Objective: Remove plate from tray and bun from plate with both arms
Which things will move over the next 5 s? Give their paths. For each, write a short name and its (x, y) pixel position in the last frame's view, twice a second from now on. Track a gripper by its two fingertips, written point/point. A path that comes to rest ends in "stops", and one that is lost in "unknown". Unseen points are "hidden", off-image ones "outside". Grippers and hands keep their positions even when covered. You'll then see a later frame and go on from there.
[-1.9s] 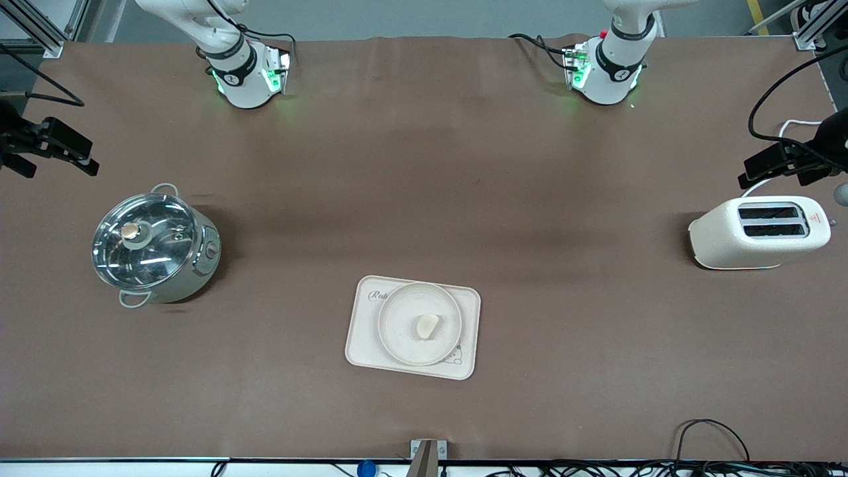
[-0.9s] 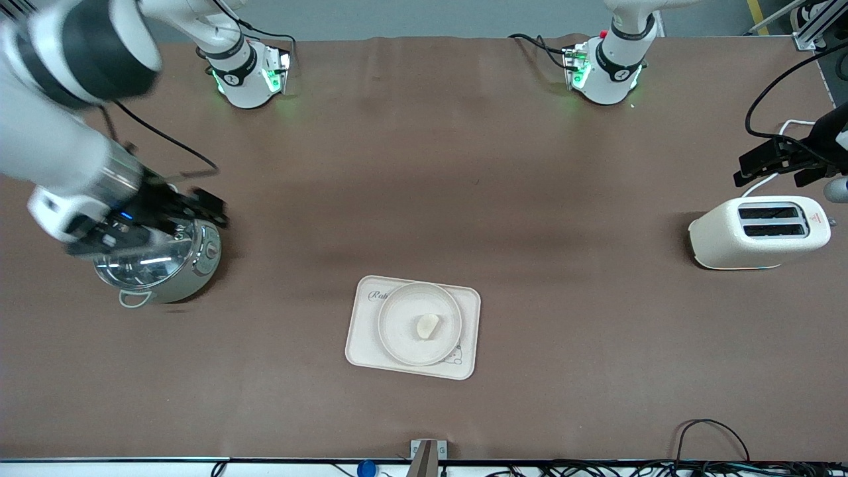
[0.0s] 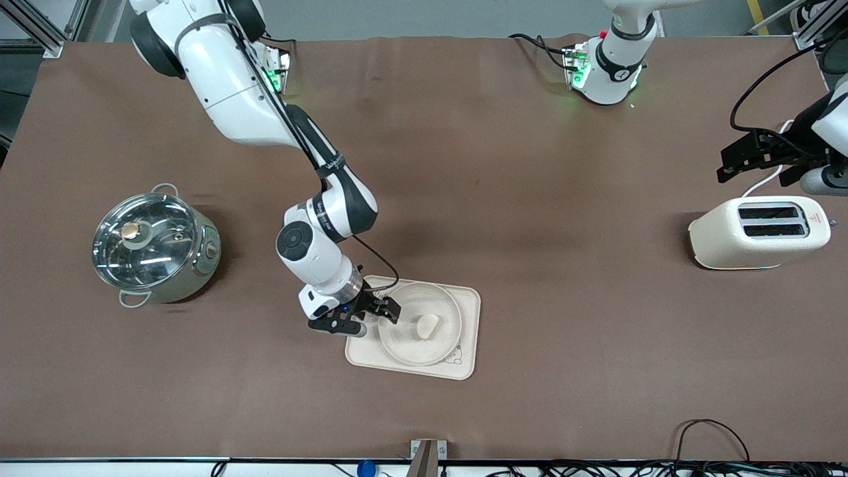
round cream plate: (420, 323) (422, 325) (431, 310) (449, 258) (467, 195) stops
small pale bun: (427, 326) (429, 329) (440, 314) (458, 262) (473, 197) (478, 186) (478, 179) stops
robot's left gripper: (721, 178)/(778, 182) (708, 174)/(765, 179) (698, 172)/(755, 179) (702, 173)/(758, 179) (697, 176)/(753, 182) (704, 180)/(759, 185) (705, 181)/(760, 186) (679, 183)/(733, 190) (581, 159)/(629, 166) (508, 158)/(548, 163) (468, 167)/(502, 168)
robot's right gripper: (365, 318)/(395, 321) (378, 325)/(388, 327) (385, 325)/(387, 325) (405, 265)/(407, 265) (433, 194)/(435, 194) (403, 213)/(429, 211) (269, 279)/(309, 276) (96, 271)/(140, 271) (11, 184)/(69, 187) (20, 170)/(78, 172) (21, 170)/(79, 172)

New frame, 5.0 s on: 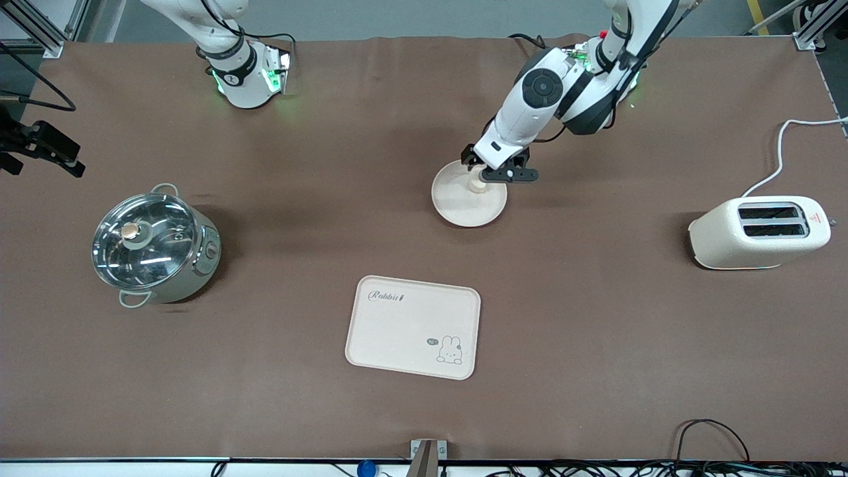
small pale bun: (478, 179) (478, 179) hidden hidden hidden hidden hidden hidden hidden (628, 289) (616, 294)
robot's left gripper: (469, 167)/(502, 168) (471, 169)/(504, 169) (464, 191)/(495, 188) (460, 192)/(491, 186) (460, 190)/(489, 182) (462, 188)/(478, 181) (469, 188)/(476, 185) (481, 207)/(485, 206) (522, 262)/(525, 261) (611, 293)/(614, 292) (617, 305)/(619, 304)

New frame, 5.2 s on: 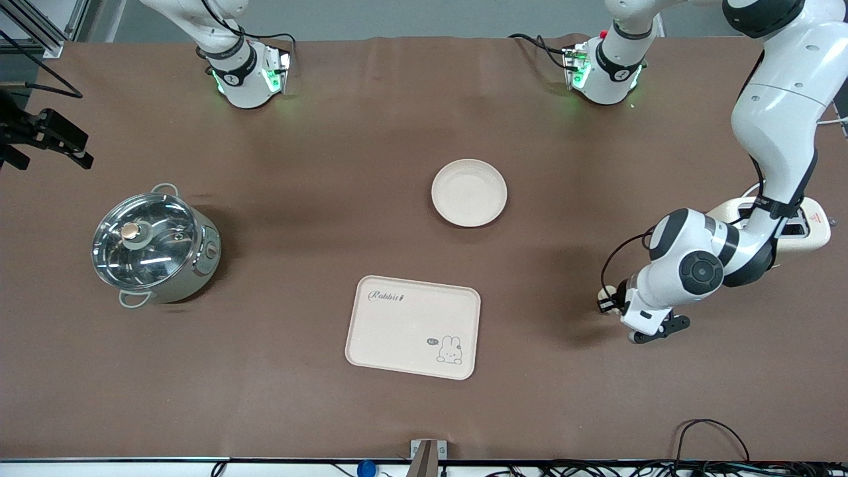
small pale bun: (608, 298) (598, 298) (598, 295) hidden (589, 309) stops
robot's left gripper: (607, 305)/(609, 304) (593, 306)/(597, 304) (581, 308)/(602, 301) (583, 313)/(616, 302) (581, 311)/(615, 300) (606, 318)/(645, 306) (657, 289)/(702, 276) (711, 245)/(761, 235) (747, 203)/(798, 192) (751, 188)/(804, 175) (760, 187)/(820, 181)

